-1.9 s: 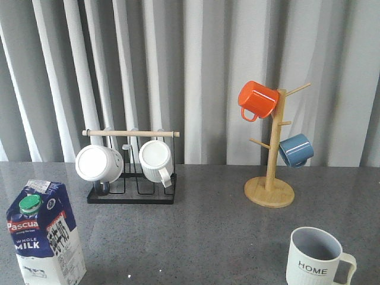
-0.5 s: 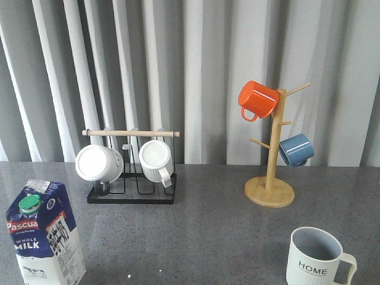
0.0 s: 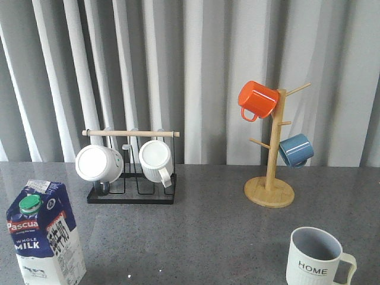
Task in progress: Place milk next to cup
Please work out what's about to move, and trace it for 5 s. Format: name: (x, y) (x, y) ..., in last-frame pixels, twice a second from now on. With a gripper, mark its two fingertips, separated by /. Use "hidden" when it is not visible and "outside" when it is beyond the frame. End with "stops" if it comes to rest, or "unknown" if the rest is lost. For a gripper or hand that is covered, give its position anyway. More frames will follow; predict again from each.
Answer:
white HOME mug: (318, 260) (318, 260) (318, 260) (318, 260) (316, 258) (317, 253) (257, 221) (232, 255) (229, 266) stops
robot's right gripper: outside outside (377, 277)/outside outside outside/(375, 280) (347, 271)/(348, 271) (286, 220)/(288, 219) (254, 264)/(255, 263) (254, 278)/(259, 275) outside/(269, 278) (274, 277)/(294, 266)

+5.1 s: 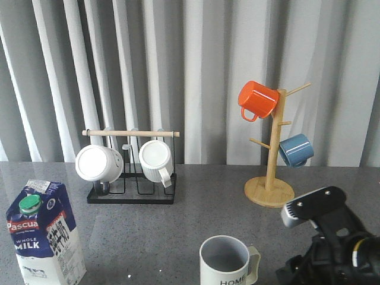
blue and white milk carton: (47, 236) (47, 236) (47, 236) (47, 236) (47, 236) (47, 236) (47, 236) (47, 236) (47, 234) (97, 193) (128, 201)
robot's left gripper: outside outside outside outside/(9, 147) outside/(28, 171) outside/(26, 173) (9, 187)/(40, 188) (21, 207)/(50, 208) (30, 217)/(52, 218) (77, 175)/(93, 173) (121, 165)/(136, 166)
robot's right gripper: (285, 276)/(304, 266) outside outside outside outside stops

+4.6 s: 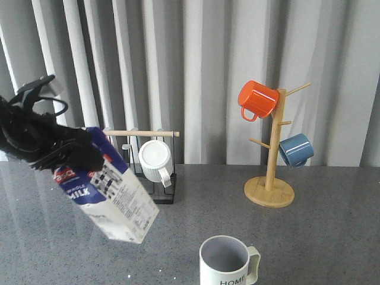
blue and white milk carton: (106, 186) (132, 204) (155, 223) (158, 231) (160, 232) (164, 234) (160, 235) stops
robot's left gripper: (89, 162)/(104, 160) (127, 176)/(142, 178) (142, 198)/(158, 199) (148, 208)/(163, 210) (148, 210)/(166, 212) (143, 216)/(169, 219) (139, 202)/(166, 205) (132, 185)/(159, 188) (86, 132)/(107, 136) (5, 98)/(5, 98) outside

